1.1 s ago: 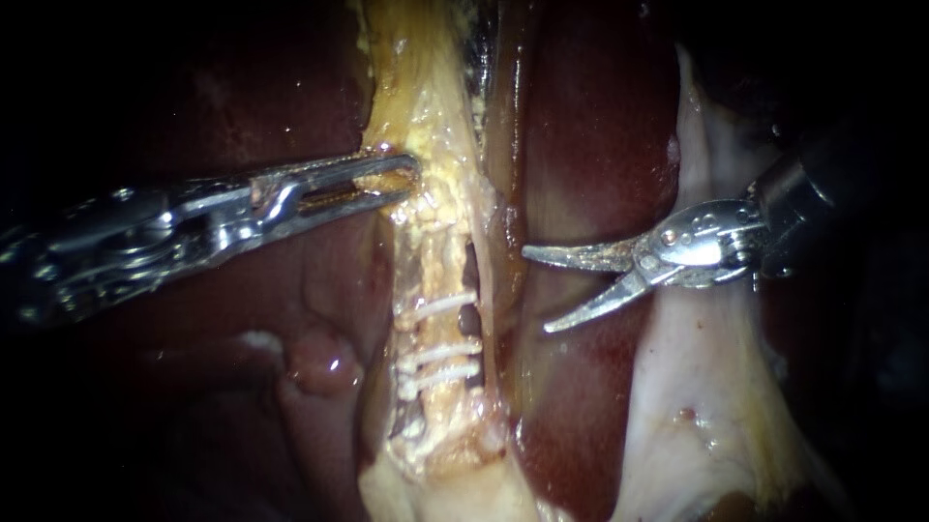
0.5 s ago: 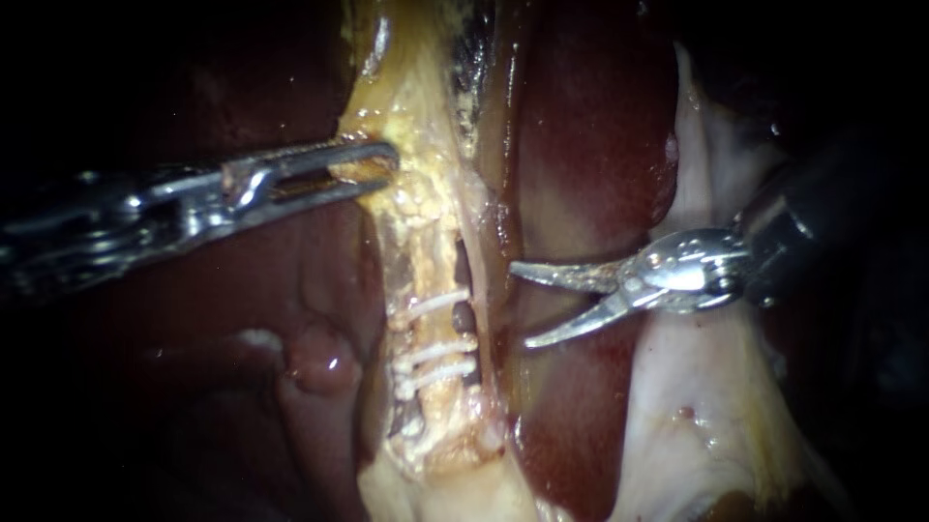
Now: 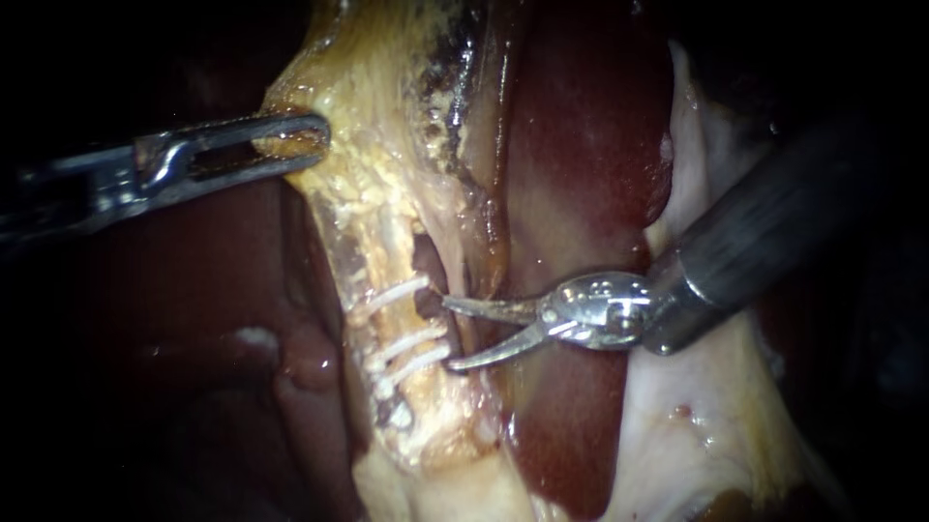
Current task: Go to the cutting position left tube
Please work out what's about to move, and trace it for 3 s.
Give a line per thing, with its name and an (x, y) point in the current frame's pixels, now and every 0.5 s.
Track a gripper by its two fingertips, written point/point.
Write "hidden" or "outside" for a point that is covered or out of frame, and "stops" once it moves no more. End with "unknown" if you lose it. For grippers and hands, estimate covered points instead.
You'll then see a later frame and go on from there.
pale tube with white clips: (396, 319) (395, 320) (391, 324) (386, 328) (383, 329) stops
right gripper: (440, 300)/(449, 365) (413, 299)/(413, 362) (402, 311)/(386, 371) (381, 318)/(370, 381) (347, 318)/(345, 375) (314, 319)/(320, 370) (293, 319)/(305, 367)

